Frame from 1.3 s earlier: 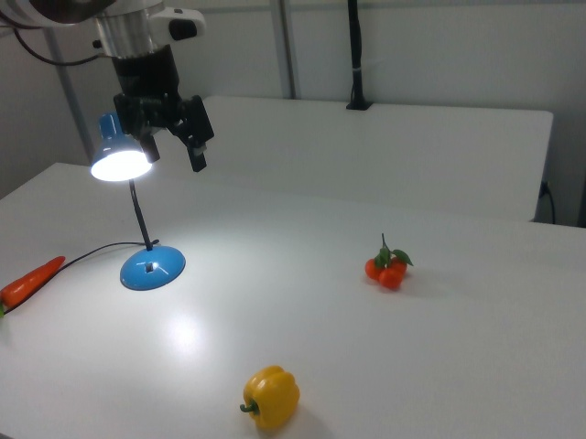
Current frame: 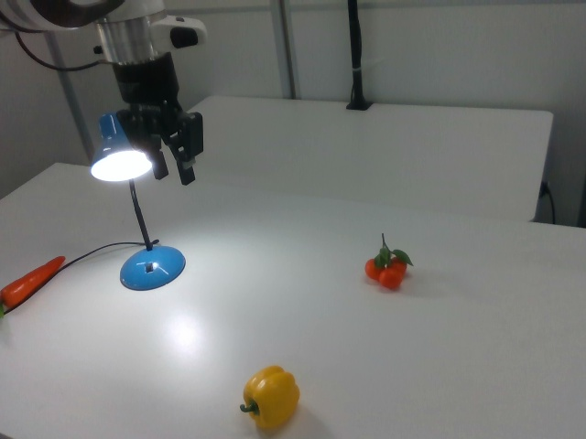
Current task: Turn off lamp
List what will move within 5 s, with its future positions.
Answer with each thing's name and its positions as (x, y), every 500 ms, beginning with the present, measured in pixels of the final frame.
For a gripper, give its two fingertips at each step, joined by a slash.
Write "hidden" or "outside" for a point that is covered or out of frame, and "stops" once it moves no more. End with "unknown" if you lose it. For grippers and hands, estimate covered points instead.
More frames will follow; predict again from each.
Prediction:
gripper: (190, 181)/(167, 177) (182, 187)/(182, 187) (176, 205)/(176, 205) (176, 239)/(175, 239) (173, 260)/(173, 260) (168, 268)/(167, 268) (159, 265)/(159, 265) (163, 269)/(163, 270) (164, 270)/(163, 270) (168, 291)/(167, 291) (183, 291)/(182, 291)

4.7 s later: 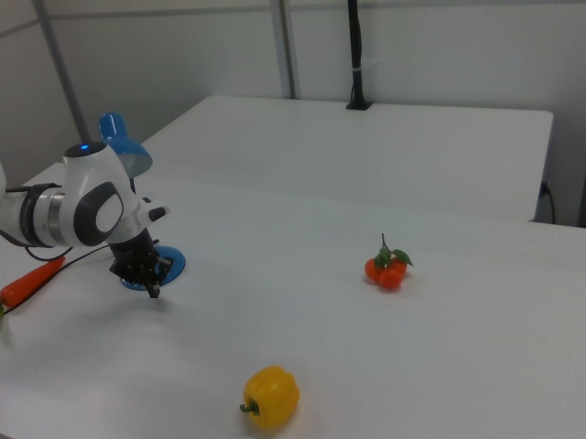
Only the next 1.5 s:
gripper: (169, 297)/(169, 297) (196, 278)/(195, 278) (204, 227)/(203, 227) (186, 196)/(179, 196)

